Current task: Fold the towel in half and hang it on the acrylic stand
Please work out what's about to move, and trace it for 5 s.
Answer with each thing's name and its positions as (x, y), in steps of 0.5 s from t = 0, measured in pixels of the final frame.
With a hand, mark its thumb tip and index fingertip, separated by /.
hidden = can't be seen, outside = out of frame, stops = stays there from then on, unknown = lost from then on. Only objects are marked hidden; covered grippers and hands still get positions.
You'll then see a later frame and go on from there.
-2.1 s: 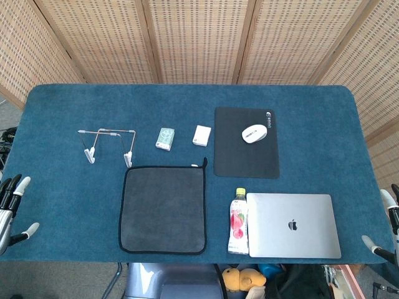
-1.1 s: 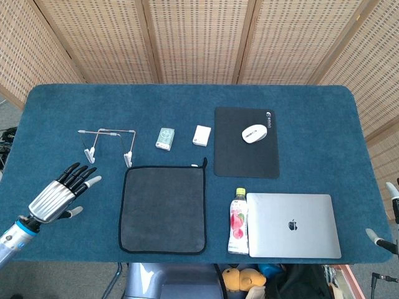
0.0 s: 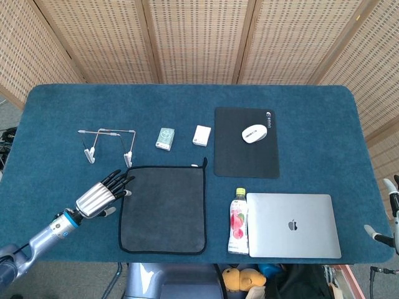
grey and blue towel: (163, 210) (163, 210) (163, 210) (163, 210) (163, 210) (164, 210) (164, 210) (165, 210) (171, 211) (179, 210) (183, 210)
left robot hand: (115, 209)/(130, 194) (119, 208)/(134, 194) (122, 207)/(137, 196) (126, 207)/(139, 198) (128, 206)/(137, 199) (129, 204)/(137, 200) (130, 204)/(137, 200) (134, 203)/(141, 199) (152, 202)/(158, 199) (176, 204)/(183, 201) (190, 203)/(197, 201)

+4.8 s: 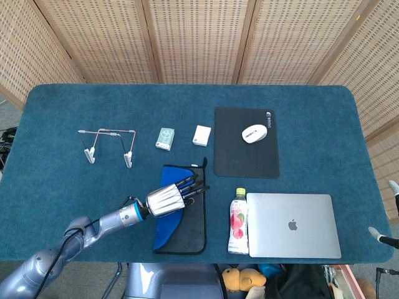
left robot hand: (185, 204)/(192, 202) (197, 202)/(203, 199) (204, 201)/(211, 199) (208, 199)/(225, 187) (195, 185)/(215, 165) (173, 175)/(186, 153) (167, 174)/(175, 153) (170, 174)/(177, 155) (171, 175)/(177, 158) (170, 177)/(175, 162) (171, 178)/(175, 165)

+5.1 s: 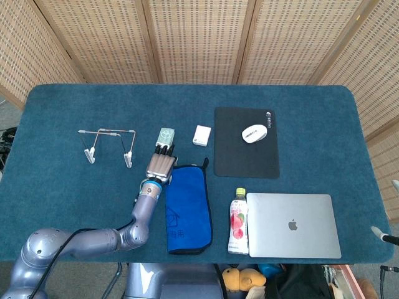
grey and blue towel: (188, 209) (188, 211) (188, 212) (189, 210) (184, 191) (169, 159) (135, 131) (106, 129) (93, 137) (89, 142) (93, 147)
left robot hand: (171, 178)/(175, 165) (172, 180)/(176, 169) (172, 180)/(175, 171) (173, 177)/(176, 168) (167, 163)/(169, 153) (149, 141)/(151, 130) (115, 123)/(116, 112) (86, 121)/(85, 109) (66, 133)/(65, 121) (55, 145)/(54, 134) (59, 162)/(59, 152)
right robot hand: (372, 228)/(393, 181) (372, 227)/(393, 181) (372, 228)/(392, 181) (373, 229)/(394, 182) (373, 229)/(395, 182) (372, 230)/(394, 182) (369, 231)/(390, 183) (368, 231)/(388, 183) (368, 232)/(388, 184) (367, 233)/(388, 185) (367, 236)/(388, 187)

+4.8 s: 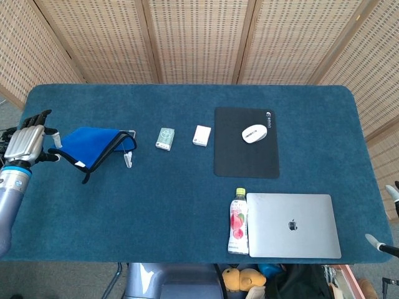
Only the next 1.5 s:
grey and blue towel: (93, 146) (93, 149) (99, 149) (105, 145)
left robot hand: (59, 157)/(59, 147) (59, 171)/(59, 161) (70, 173)/(71, 143) (67, 170)/(61, 125)

